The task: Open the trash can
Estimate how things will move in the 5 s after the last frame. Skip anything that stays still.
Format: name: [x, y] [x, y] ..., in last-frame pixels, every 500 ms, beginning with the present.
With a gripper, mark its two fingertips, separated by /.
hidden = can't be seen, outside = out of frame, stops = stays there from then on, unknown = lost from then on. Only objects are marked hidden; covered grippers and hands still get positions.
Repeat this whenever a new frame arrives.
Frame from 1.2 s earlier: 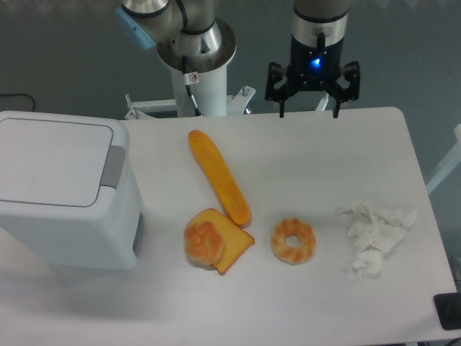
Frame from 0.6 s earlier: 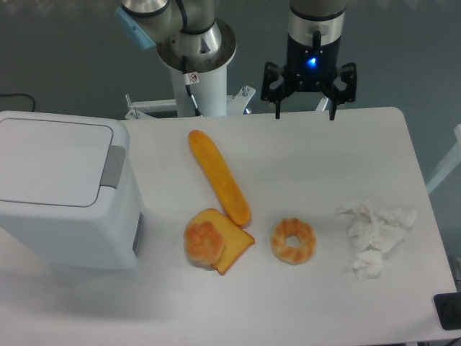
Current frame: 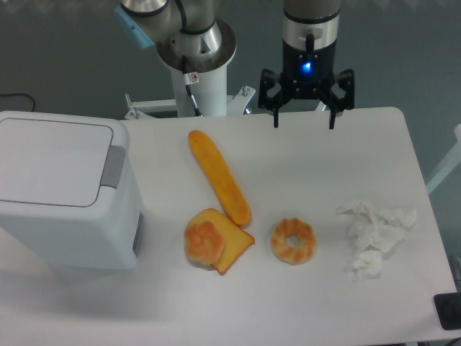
gripper: [331, 124]/[280, 123] [331, 131]/[281, 131] [329, 132]/[278, 131] [331, 128]/[280, 129] [330, 131]/[280, 131] [330, 133]/[280, 132] [330, 132]/[280, 132] [326, 135]/[277, 134] [328, 147]/[279, 145] [313, 166]/[266, 160] [305, 171]/[258, 164]

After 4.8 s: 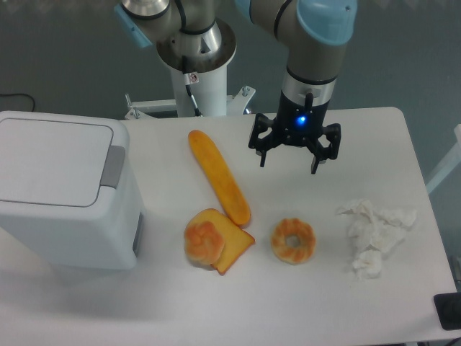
white trash can lid: [50, 162] [50, 162] [50, 162] [50, 162] [50, 162] [50, 162] [50, 162] [50, 162] [41, 153] [5, 125] [1, 137]
gripper: [311, 170]/[265, 164] [299, 166]/[251, 162] [250, 176]/[200, 173] [203, 177]/[151, 172] [173, 180]/[121, 171] [172, 178]/[121, 170] [172, 179]/[121, 171] [172, 179]/[121, 171] [171, 180]/[120, 172] [171, 180]/[120, 172] [182, 166]/[129, 157]

